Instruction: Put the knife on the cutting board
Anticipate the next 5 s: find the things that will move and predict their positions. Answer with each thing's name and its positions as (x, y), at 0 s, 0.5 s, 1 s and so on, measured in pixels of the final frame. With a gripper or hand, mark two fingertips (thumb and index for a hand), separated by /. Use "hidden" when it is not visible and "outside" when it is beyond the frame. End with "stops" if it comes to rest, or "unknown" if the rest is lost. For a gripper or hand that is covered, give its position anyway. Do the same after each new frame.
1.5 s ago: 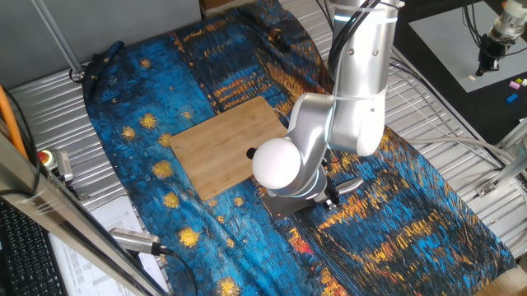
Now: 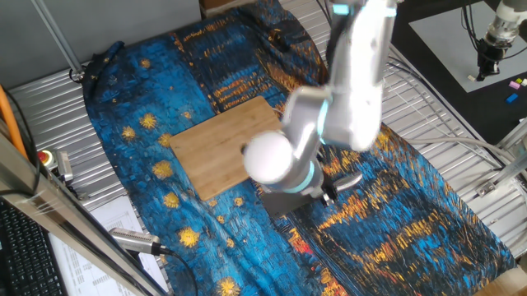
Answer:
steel cleaver knife: (305, 194) (303, 194) (301, 193) (298, 192) (298, 191) (297, 189) (295, 187) (292, 185) (290, 179) (288, 172) (292, 170)
gripper: (333, 189)/(330, 183) (333, 190)/(329, 183) (327, 189)/(324, 183) (323, 189)/(319, 182) (323, 186)/(319, 179) (318, 186)/(314, 179) (315, 182)/(311, 175) (311, 180)/(307, 173) (305, 174)/(301, 167) (301, 167)/(297, 160) (295, 161)/(290, 155)

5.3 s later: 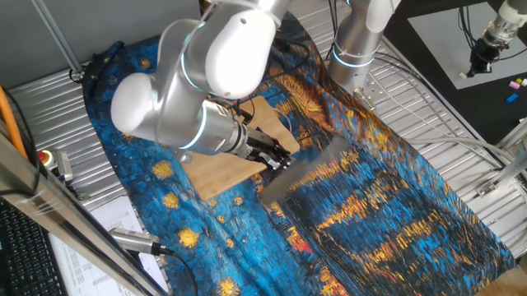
steel cleaver knife: (300, 172) (312, 183) stops
gripper: (292, 159)/(288, 154) (289, 155)/(289, 155) (289, 158)/(289, 158) (291, 167)/(291, 167) (296, 179)/(296, 179) (300, 191)/(300, 191) (302, 190)/(302, 190) (303, 190)/(303, 190) (304, 189)/(304, 189) (307, 190)/(307, 190) (308, 192)/(308, 192)

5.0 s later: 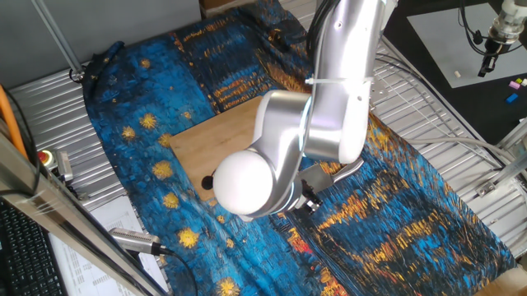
human hand: outside outside outside outside outside outside outside outside outside (512, 92)/(501, 77) (519, 90)/(513, 79)
gripper: (308, 192)/(308, 192) (312, 192)/(312, 192) (318, 192)/(318, 192) (321, 195)/(321, 195) (321, 197)/(321, 197) (321, 197)/(321, 197) (322, 198)/(322, 198) (325, 201)/(320, 197) (323, 199)/(320, 197) (320, 195)/(320, 195) (319, 194)/(319, 194)

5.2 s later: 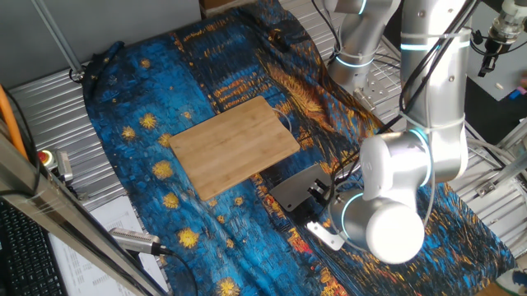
human hand: (524, 89)/(521, 81) (511, 100)/(499, 87) (510, 103)/(505, 92) (509, 103)/(513, 96) (511, 102)/(515, 95) (511, 103)/(516, 95) outside outside (519, 102)/(512, 98) (520, 105)/(512, 96) (518, 102)/(509, 94)

